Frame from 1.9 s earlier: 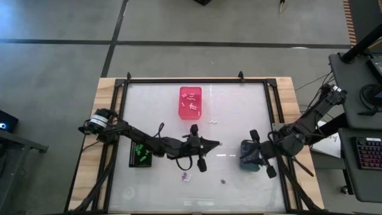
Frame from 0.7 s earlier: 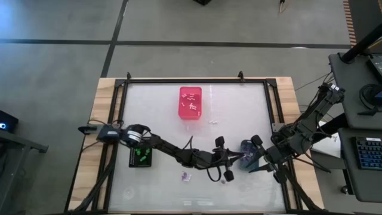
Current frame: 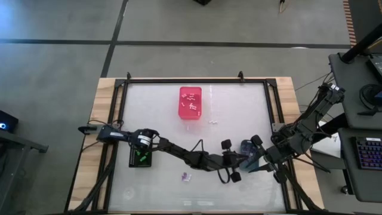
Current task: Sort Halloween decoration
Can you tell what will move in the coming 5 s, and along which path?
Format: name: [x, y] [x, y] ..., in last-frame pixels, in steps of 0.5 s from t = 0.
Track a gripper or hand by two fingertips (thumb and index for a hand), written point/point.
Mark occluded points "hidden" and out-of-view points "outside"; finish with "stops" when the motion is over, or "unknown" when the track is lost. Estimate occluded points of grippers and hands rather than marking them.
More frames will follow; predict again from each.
robot's left gripper: [249, 156]/[249, 156] [249, 154]/[249, 156] [248, 154]/[249, 157] [221, 144]/[222, 148] [186, 132]/[187, 135] [167, 123]/[168, 127] [167, 122]/[168, 126] [159, 134]/[160, 138] stops
robot's right gripper: [248, 172]/[246, 168] [248, 172]/[246, 168] [247, 169]/[245, 165] [243, 154]/[242, 150] [229, 133]/[229, 129] [216, 123]/[217, 120] [218, 123]/[219, 121] [217, 131]/[217, 128] [214, 127]/[214, 124] [216, 123]/[216, 119] [216, 123]/[216, 119]

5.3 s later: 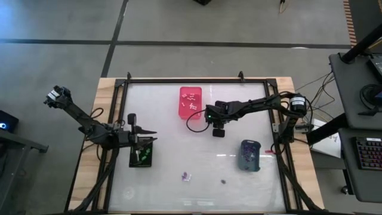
robot's right gripper: [215, 123]/[215, 119] [215, 123]/[215, 121] [215, 124]/[215, 124] [207, 116]/[207, 116] [190, 94]/[190, 94] [188, 94]/[188, 94] [188, 95]/[188, 94] [188, 96]/[189, 92] [193, 110]/[195, 107] [199, 146]/[200, 143] [208, 170]/[209, 167]

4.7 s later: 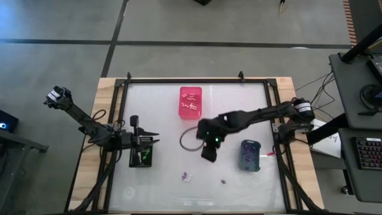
robot's left gripper: [159, 135]/[160, 140] [159, 135]/[160, 140] [164, 144]/[164, 149] [176, 154]/[176, 158] [178, 152]/[178, 156] [177, 143]/[178, 146] [178, 139]/[178, 143] stops
robot's right gripper: [203, 157]/[204, 154] [213, 175]/[215, 172] [226, 181]/[227, 179] [229, 185]/[231, 183] [229, 185]/[231, 182] [227, 182]/[228, 180] [223, 180]/[225, 177] [221, 180]/[223, 178] [223, 183]/[225, 181] stops

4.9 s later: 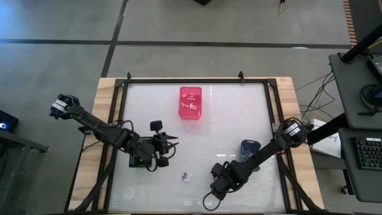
robot's right gripper: [223, 183]/[224, 181] [223, 183]/[224, 180] [223, 182]/[223, 182] [220, 180]/[220, 180] [217, 158]/[217, 158] [242, 147]/[242, 147] [249, 150]/[249, 150] [248, 149]/[250, 147] [221, 160]/[223, 157] [217, 174]/[219, 170] [224, 182]/[226, 177]

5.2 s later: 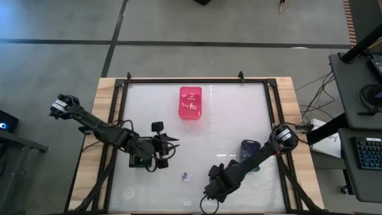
small white bone: hidden hidden hidden hidden hidden [192, 109] [192, 103] [191, 96] [190, 94] [189, 98] [188, 99]
hand on the right: outside outside outside [329, 40]/[333, 46] [279, 46]/[281, 52] [241, 34]/[244, 40] outside outside outside [82, 18]/[87, 25] [94, 17]/[98, 24]
hand on the left: outside outside outside outside outside outside outside outside [91, 5]/[89, 9] [87, 2]/[88, 7] [95, 1]/[97, 5]
robot's right gripper: [225, 184]/[228, 179] [226, 182]/[228, 178] [224, 182]/[225, 181] [217, 172]/[217, 172] [201, 149]/[201, 149] [191, 118]/[191, 118] [197, 91]/[197, 91] [193, 91]/[193, 90] [189, 91]/[191, 89] [191, 100]/[192, 97] [199, 109]/[200, 106]

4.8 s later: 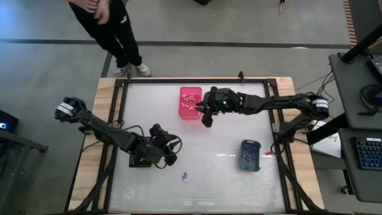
small white bone: [188, 128] [188, 128] [188, 128] [188, 128] [188, 128] [188, 128] [188, 128] [188, 128] [189, 127] [188, 116] [188, 104]
robot's left gripper: [178, 137]/[180, 140] [182, 136]/[184, 139] [183, 134]/[184, 137] [185, 128]/[186, 131] [187, 129]/[190, 133] [185, 127]/[189, 132] [186, 127]/[189, 131] [187, 129]/[187, 129] [188, 131]/[188, 131] [191, 131]/[191, 131] [187, 106]/[187, 106]
robot's right gripper: [195, 107]/[196, 105] [203, 112]/[204, 109] [203, 114]/[204, 111] [203, 114]/[204, 111] [203, 114]/[204, 111] [203, 115]/[204, 111] [203, 115]/[204, 112] [204, 115]/[204, 112] [204, 117]/[205, 114] [204, 124]/[205, 121] [204, 130]/[204, 127]

